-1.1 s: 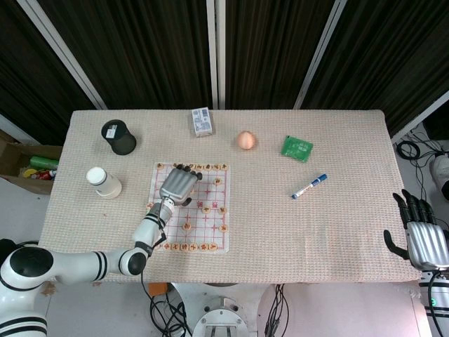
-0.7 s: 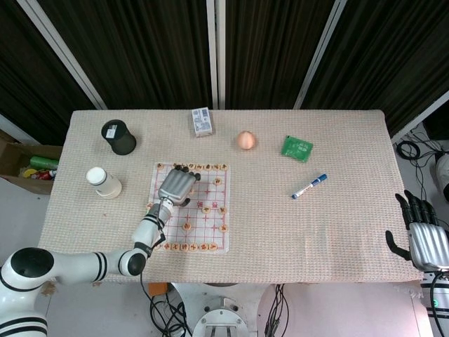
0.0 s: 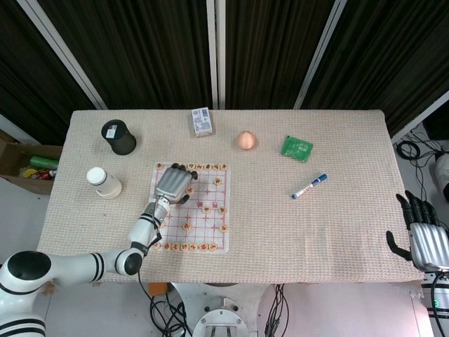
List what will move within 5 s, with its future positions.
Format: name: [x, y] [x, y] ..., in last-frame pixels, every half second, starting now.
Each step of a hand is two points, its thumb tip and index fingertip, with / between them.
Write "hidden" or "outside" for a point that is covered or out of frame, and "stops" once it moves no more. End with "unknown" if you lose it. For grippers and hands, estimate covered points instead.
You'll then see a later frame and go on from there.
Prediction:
left robot hand: [188, 196]/[196, 178] [188, 197]/[196, 180] [189, 196]/[197, 179] [190, 196]/[197, 180] [191, 195]/[197, 180] [191, 190]/[197, 176] [190, 188]/[196, 174] [191, 188]/[196, 174] [190, 186]/[196, 172] [183, 186]/[188, 168] [147, 197]/[146, 164]

